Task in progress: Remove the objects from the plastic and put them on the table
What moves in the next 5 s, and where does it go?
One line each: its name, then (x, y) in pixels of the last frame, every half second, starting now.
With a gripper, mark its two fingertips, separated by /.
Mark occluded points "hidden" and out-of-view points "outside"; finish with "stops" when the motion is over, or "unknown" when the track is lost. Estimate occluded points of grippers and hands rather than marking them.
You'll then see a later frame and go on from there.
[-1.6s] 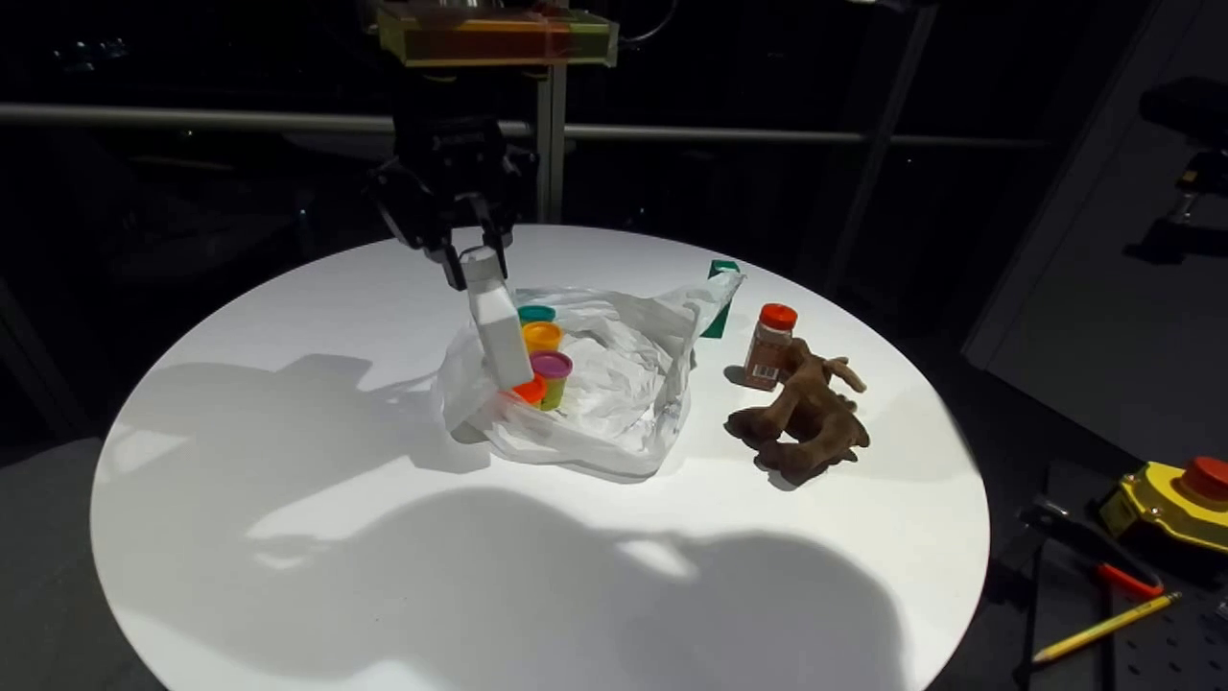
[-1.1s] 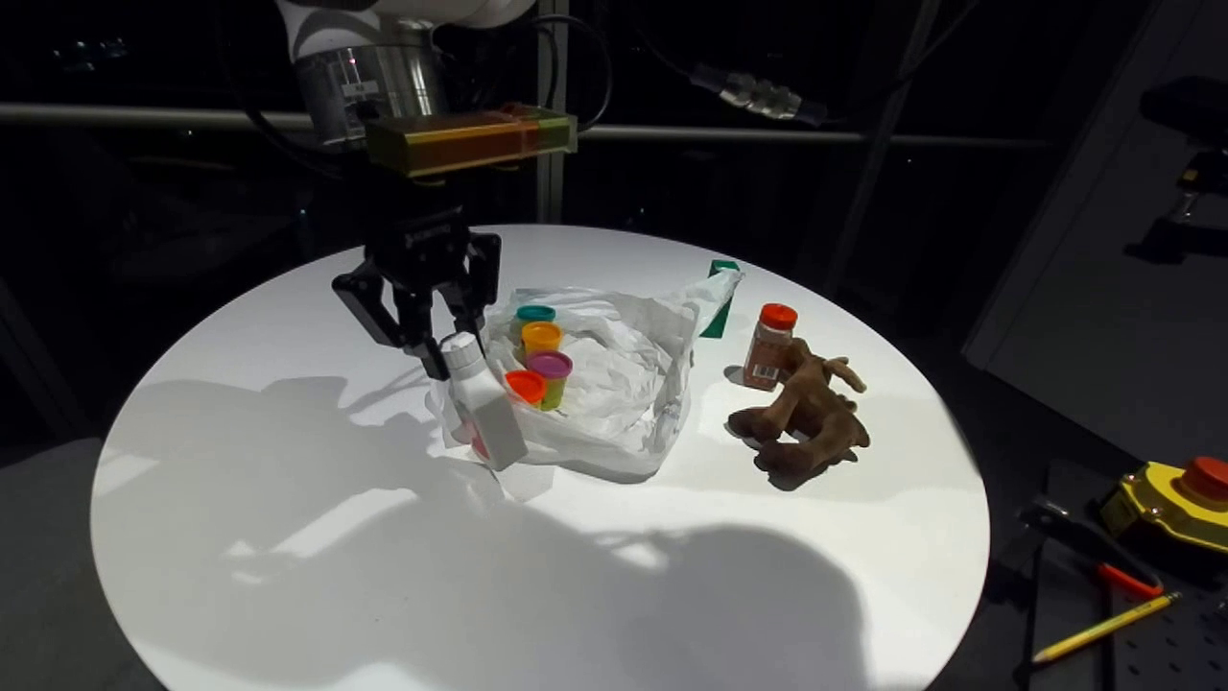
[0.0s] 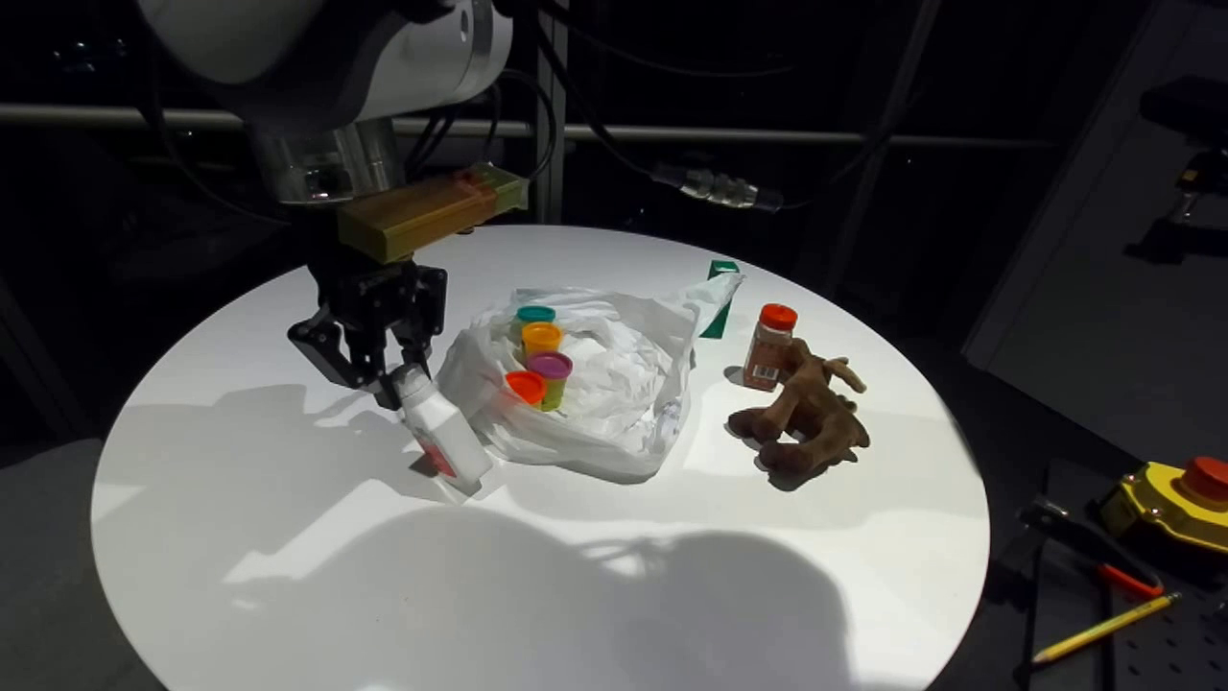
white bottle with red label: (441, 430) (430, 434) (418, 438) (407, 441) stops
gripper: (423, 384)/(396, 405) (423, 366)/(362, 410) (413, 349)/(340, 398) (424, 277)/(339, 310) (477, 229)/(395, 247) (517, 289)/(447, 310) (526, 296)/(455, 309) (566, 301)/(496, 307) (581, 321)/(511, 326) (588, 337)/(517, 342) (588, 330)/(519, 334)

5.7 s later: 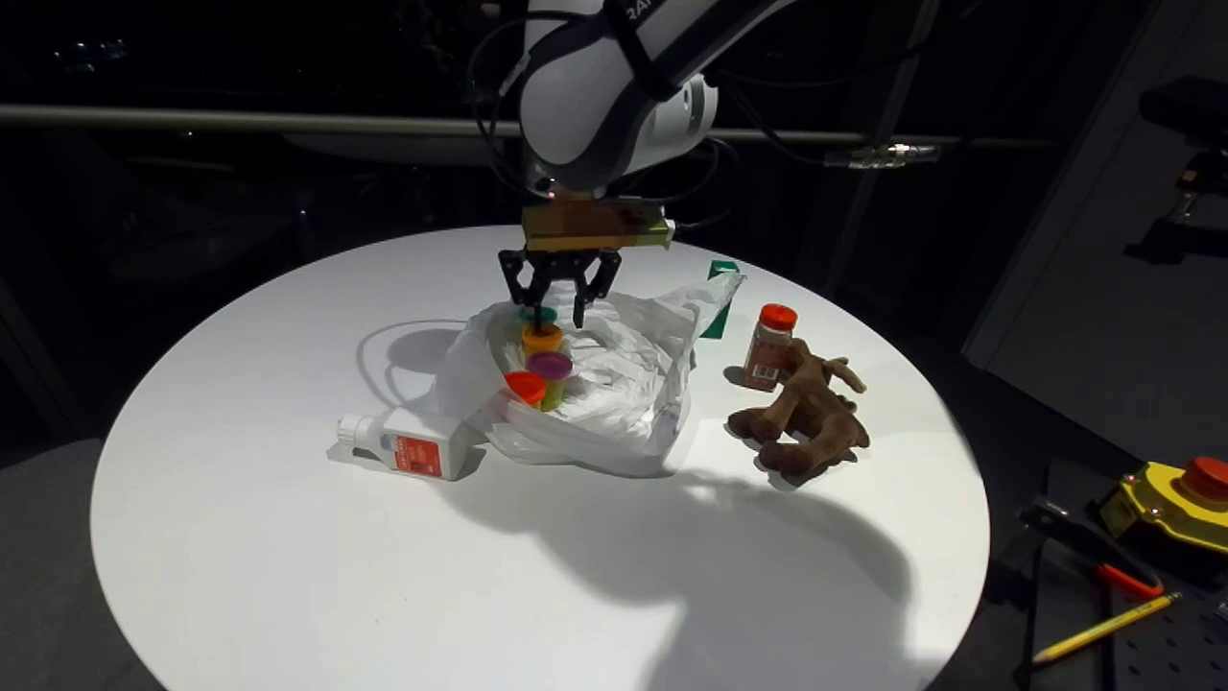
yellow tub with orange lid: (543, 345) (543, 345) (543, 345) (543, 345) (544, 345) (544, 345) (544, 334) (565, 321) (629, 338) (706, 397) (759, 452)
gripper: (578, 324)/(541, 328) (571, 312)/(502, 320) (571, 315)/(503, 325) (576, 323)/(507, 334) (576, 328)/(508, 337) (572, 340)/(521, 346) (564, 342)/(525, 346) (574, 284)/(533, 284) (644, 293)/(601, 296) (733, 391)/(687, 401) (790, 446)/(743, 458)

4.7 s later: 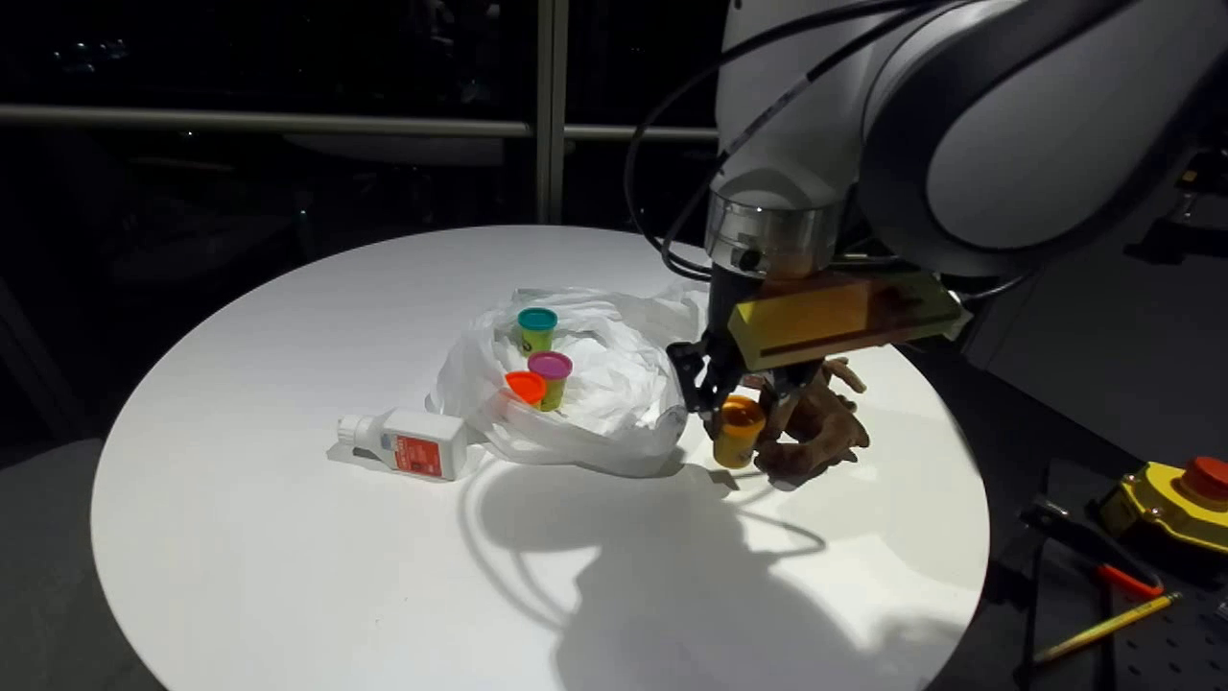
yellow tub with orange lid: (737, 432) (767, 460) (754, 455) stops
gripper: (760, 420)/(713, 431) (790, 446)/(745, 457) (776, 446)/(733, 457) (789, 415)/(716, 438) (730, 311)/(652, 328) (657, 273)/(577, 275) (622, 303)/(550, 317) (586, 303)/(523, 323) (570, 313)/(511, 333) (564, 319)/(506, 340) (557, 322)/(511, 338)

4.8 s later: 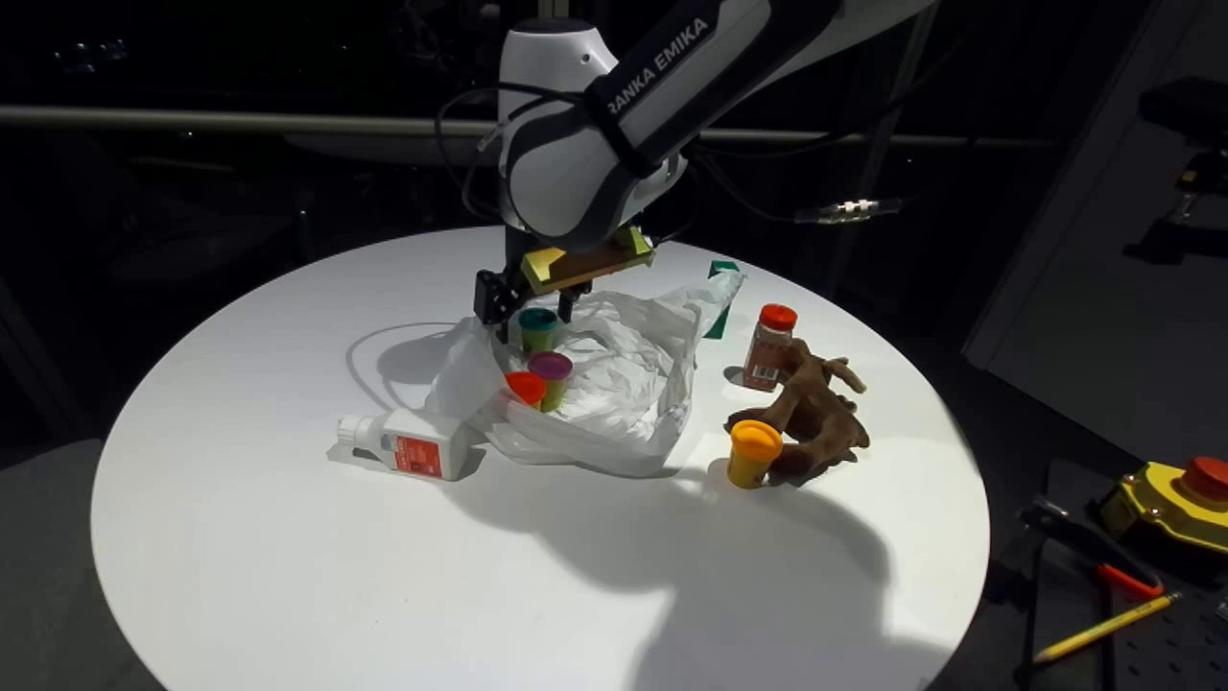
yellow tub with teal lid: (537, 330) (537, 330) (534, 333) (530, 336) (528, 354) (529, 416) (531, 478) (513, 512) (473, 515) (447, 510) (442, 507)
gripper: (563, 319)/(506, 339) (550, 327)/(520, 338) (552, 316)/(521, 326) (546, 307)/(507, 318) (549, 351)/(501, 368) (550, 402)/(502, 420) (558, 467)/(511, 493) (540, 492)/(497, 522) (493, 498)/(449, 532) (468, 489)/(417, 528) (481, 466)/(397, 528)

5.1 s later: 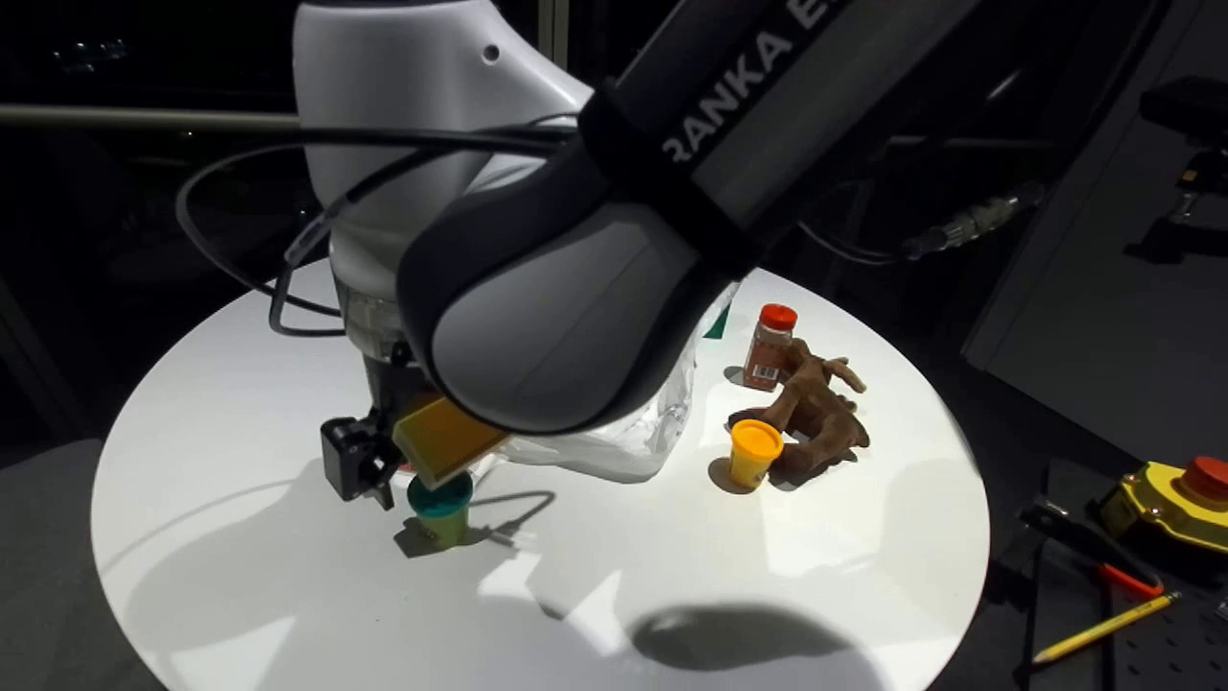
yellow tub with purple lid: hidden (549, 380) (549, 380) (549, 380) (549, 380) (549, 380) (548, 378) (547, 371) (553, 326) (584, 354) (627, 447)
gripper: (476, 443)/(388, 499) (472, 310)/(369, 328) (577, 296)/(489, 296) (620, 337)/(537, 329) (610, 357)/(533, 340) (591, 372)/(515, 354) (575, 376)/(514, 362) (566, 371)/(525, 362) (571, 313)/(526, 304) (607, 345)/(551, 345) (662, 459)/(603, 478)

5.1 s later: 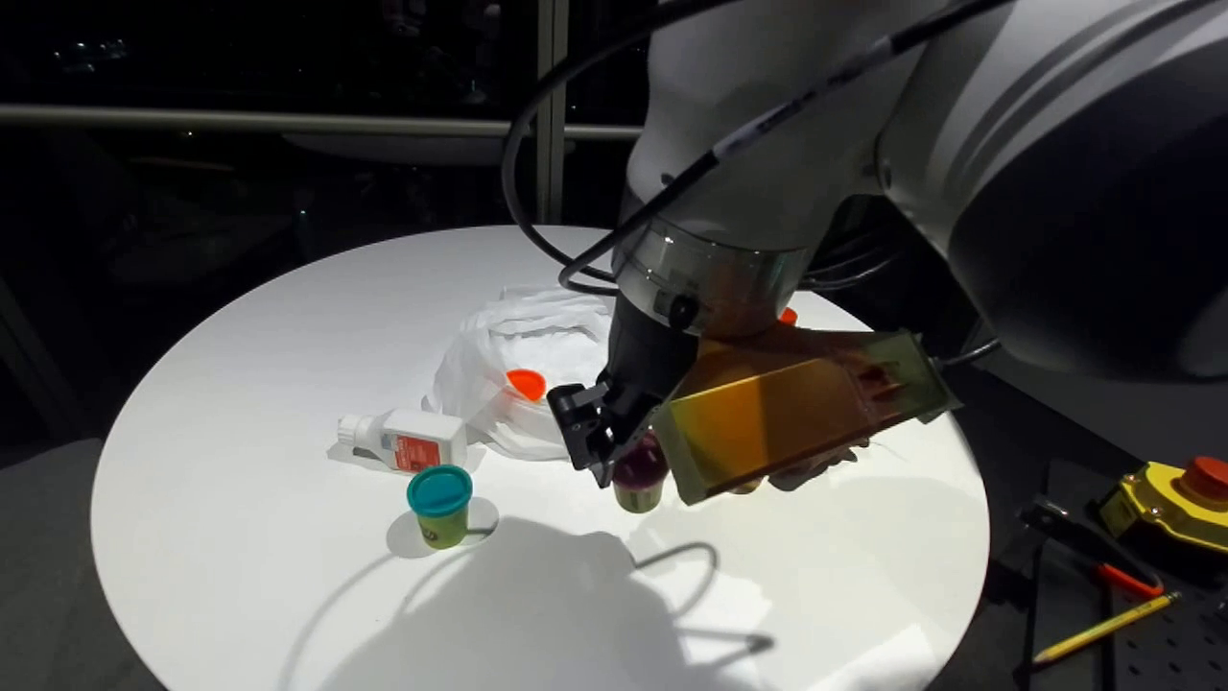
yellow tub with purple lid: (639, 472) (587, 502) (549, 514) (531, 514) stops
gripper: (657, 456)/(601, 476) (607, 474)/(558, 490) (555, 504)/(505, 523) (568, 418)/(478, 438) (633, 301)/(549, 296) (650, 308)/(576, 295) (605, 359)/(528, 349) (576, 372)/(500, 363) (556, 391)/(479, 386) (547, 396)/(469, 389) (549, 393)/(477, 382)

